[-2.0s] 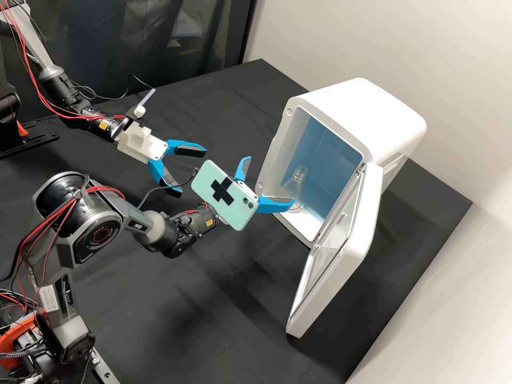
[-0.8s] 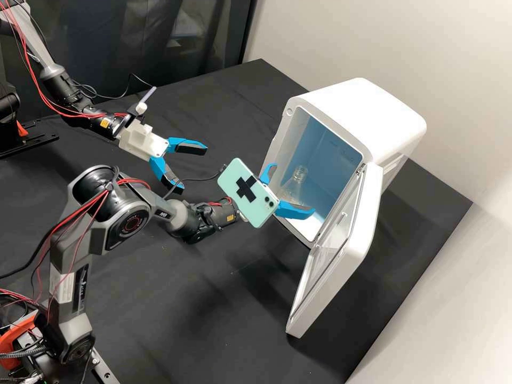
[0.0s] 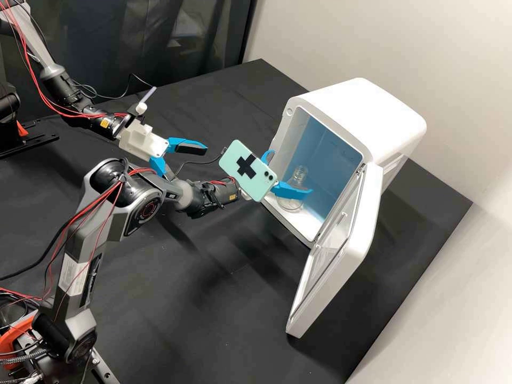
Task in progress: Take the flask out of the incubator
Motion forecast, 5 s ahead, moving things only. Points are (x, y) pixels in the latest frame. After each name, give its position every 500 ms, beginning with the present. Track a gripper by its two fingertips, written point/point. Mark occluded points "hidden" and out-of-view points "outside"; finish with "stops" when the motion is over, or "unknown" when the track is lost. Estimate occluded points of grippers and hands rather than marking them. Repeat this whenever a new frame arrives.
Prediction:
right gripper: (274, 151)/(313, 190) (271, 156)/(311, 195) (273, 169)/(311, 210) (276, 170)/(314, 214) (284, 171)/(322, 215) (287, 167)/(324, 207) (287, 166)/(324, 206) (291, 159)/(328, 199) (294, 155)/(331, 192) (292, 159)/(327, 197) (290, 162)/(324, 200)

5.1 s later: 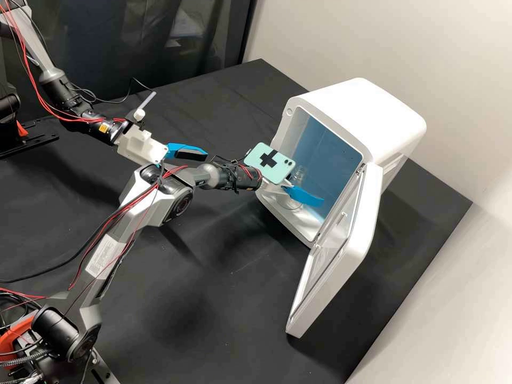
clear glass flask: (293, 190) (293, 190) (293, 190) (293, 190) (292, 190) (292, 189) (288, 189) (281, 197) (266, 223) (249, 245) (244, 249)
right gripper: (290, 162)/(324, 200) (289, 162)/(322, 198) (290, 160)/(323, 196) (295, 169)/(317, 193) (298, 175)/(314, 190) (299, 176)/(312, 189) (295, 176)/(307, 188) (289, 183)/(301, 195) (274, 206)/(288, 220) (256, 225)/(269, 242) (245, 229)/(263, 249)

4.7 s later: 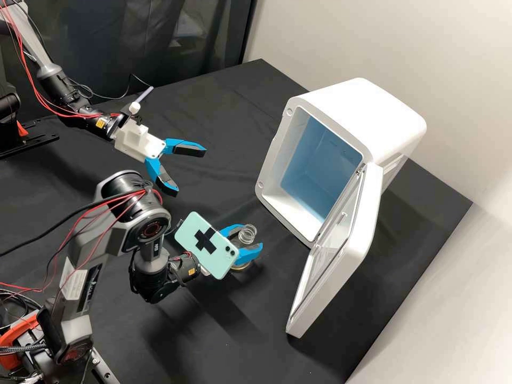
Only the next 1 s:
right gripper: (249, 228)/(262, 245) (242, 230)/(263, 253) (236, 232)/(263, 261)

